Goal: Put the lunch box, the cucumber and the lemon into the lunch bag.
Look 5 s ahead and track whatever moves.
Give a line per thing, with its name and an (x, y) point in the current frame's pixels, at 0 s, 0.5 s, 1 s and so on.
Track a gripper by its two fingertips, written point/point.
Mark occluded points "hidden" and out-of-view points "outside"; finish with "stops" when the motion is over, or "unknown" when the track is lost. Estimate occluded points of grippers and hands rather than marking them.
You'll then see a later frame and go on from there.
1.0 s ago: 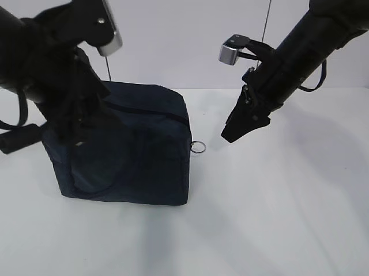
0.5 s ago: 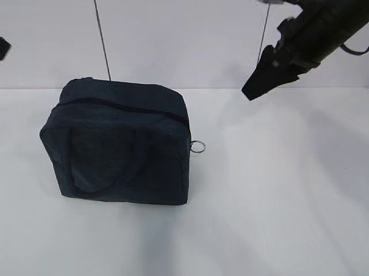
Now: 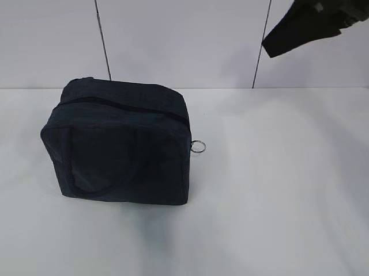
robot's right gripper: (266, 51)/(277, 44) (320, 97)/(332, 81) outside outside stops

